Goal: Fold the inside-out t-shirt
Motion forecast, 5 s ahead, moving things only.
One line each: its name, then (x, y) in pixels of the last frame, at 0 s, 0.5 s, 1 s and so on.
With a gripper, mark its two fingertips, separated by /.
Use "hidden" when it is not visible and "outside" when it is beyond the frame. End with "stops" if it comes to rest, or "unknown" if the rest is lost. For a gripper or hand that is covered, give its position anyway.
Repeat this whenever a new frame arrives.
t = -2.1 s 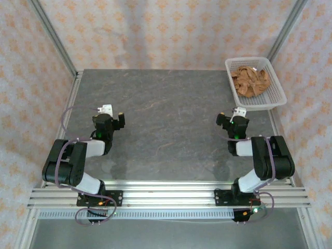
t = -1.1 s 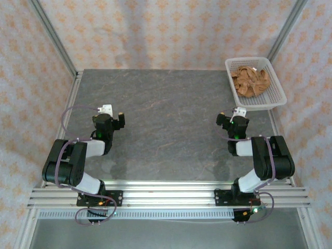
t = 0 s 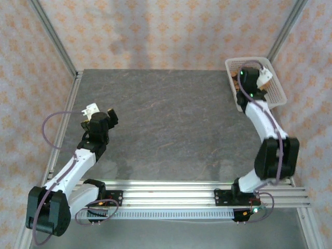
brown t-shirt: (251, 81) (251, 81) (250, 81) (249, 79) (248, 73) (236, 70) (185, 100) (178, 109) stops
robot's left gripper: (90, 119)/(108, 111) (94, 121)/(111, 113) (95, 117)/(112, 108) (97, 117)/(112, 109) (101, 117)/(116, 110) (109, 114)/(122, 109) (113, 116)/(125, 110) (119, 125)/(131, 120) (134, 116)/(142, 112) (141, 108)/(148, 105) (137, 112)/(144, 108)
robot's right gripper: (246, 74)/(259, 89) (246, 78)/(252, 91) (245, 85)/(245, 85) (258, 58)/(258, 58) (251, 33)/(251, 33) outside (192, 31)/(192, 31) (214, 79)/(221, 85) (196, 95)/(204, 100) (191, 103)/(199, 107) (189, 106)/(197, 110)

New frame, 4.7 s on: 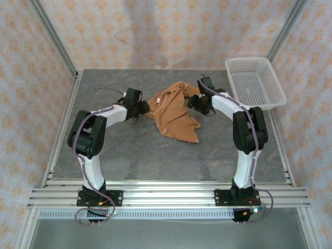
brown t-shirt: (176, 111) (176, 111) (176, 111) (167, 88) (167, 89) (170, 114) (171, 119) (170, 119) (167, 99) (164, 99) (168, 108)
robot's left gripper: (138, 111)/(146, 107) (138, 112)/(144, 110) (141, 109)/(141, 109) (119, 81)/(119, 81) (86, 68)/(86, 68) (119, 99)/(120, 98) (121, 98)/(121, 98) (121, 98)/(121, 98) (94, 81)/(94, 80) (74, 74)/(74, 74) (107, 72)/(107, 72)
robot's right gripper: (190, 106)/(198, 110) (189, 106)/(196, 109) (177, 102)/(185, 106) (189, 91)/(189, 91) (214, 67)/(214, 67) (201, 94)/(210, 98) (202, 139)/(212, 140) (203, 140)/(203, 140) (236, 74)/(236, 74) (253, 74)/(253, 74) (238, 83)/(238, 83)

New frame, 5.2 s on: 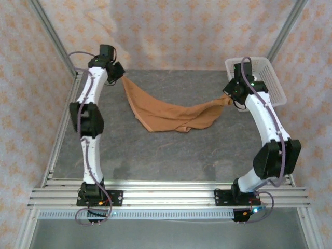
brown t-shirt: (172, 112) (172, 113) (171, 112) (171, 112) (172, 112) (172, 112) (172, 112) (173, 111) (171, 107) (162, 97) (173, 107)
robot's left gripper: (119, 75)/(119, 75) (118, 97)/(125, 93) (142, 129)/(149, 126) (149, 127)/(153, 125) (148, 100)/(148, 100) (141, 112)/(149, 110) (141, 126)/(149, 124) (147, 127)/(150, 126) (146, 93)/(146, 93) (111, 65)/(111, 65) (122, 87)/(122, 87)
robot's right gripper: (233, 92)/(233, 92) (234, 94)/(234, 94) (229, 98)/(229, 98) (228, 100)/(228, 100) (230, 94)/(230, 94) (231, 91)/(231, 91) (230, 92)/(230, 92) (230, 93)/(230, 93) (233, 89)/(233, 89) (237, 81)/(237, 81) (245, 80)/(245, 80)

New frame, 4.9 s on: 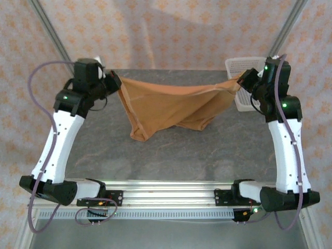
brown t-shirt: (171, 105) (178, 118) stops
robot's left gripper: (119, 80)/(119, 80) (142, 95)/(142, 95) (142, 99)/(149, 96) (144, 107)/(149, 104) (151, 108)/(151, 108) (145, 93)/(145, 93) (140, 108)/(145, 106) (144, 114)/(147, 112) (143, 116)/(149, 113) (146, 114)/(147, 113) (145, 105)/(145, 105)
robot's right gripper: (245, 75)/(245, 75) (235, 97)/(235, 97) (230, 96)/(230, 96) (228, 95)/(228, 95) (228, 95)/(228, 95) (229, 92)/(229, 92) stops

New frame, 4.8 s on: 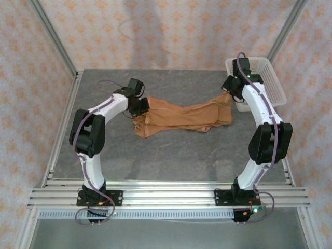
robot's left gripper: (146, 111)/(146, 111) (148, 109)/(148, 109) (139, 128)/(149, 126) (148, 125)/(155, 123) (141, 125)/(141, 125) (130, 130)/(134, 129) (139, 127)/(144, 125) (142, 129)/(147, 127) (139, 130)/(147, 127) (143, 130)/(143, 130) (143, 108)/(143, 108)
robot's right gripper: (231, 90)/(231, 90) (230, 90)/(230, 90) (230, 104)/(230, 104) (229, 104)/(229, 104) (229, 104)/(229, 104) (230, 103)/(230, 103) (229, 103)/(229, 103) (229, 103)/(229, 103) (229, 103)/(229, 103) (229, 102)/(229, 102) (231, 95)/(231, 95)

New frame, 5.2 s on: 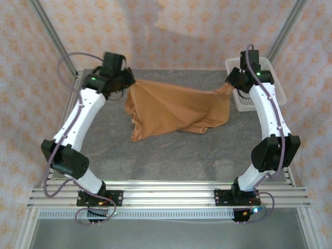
brown t-shirt: (174, 108) (171, 109) (168, 109) (165, 110) (172, 120) (179, 130) (170, 124) (166, 118) (165, 120) (164, 123) (169, 126)
robot's left gripper: (130, 80)/(130, 80) (78, 52)/(78, 51) (48, 54)/(48, 54) (106, 58)/(106, 58) (112, 88)/(124, 83) (151, 110)/(162, 106) (127, 113)/(135, 107) (137, 138)/(147, 133) (145, 109)/(157, 105) (141, 118)/(152, 115) (149, 134)/(159, 130)
robot's right gripper: (234, 81)/(234, 81) (250, 46)/(250, 46) (290, 45)/(290, 45) (236, 45)/(236, 45) (207, 69)/(215, 74) (205, 116)/(215, 121) (203, 116)/(212, 120) (173, 82)/(181, 88) (191, 82)/(200, 87) (199, 112)/(207, 116) (194, 85)/(200, 90)

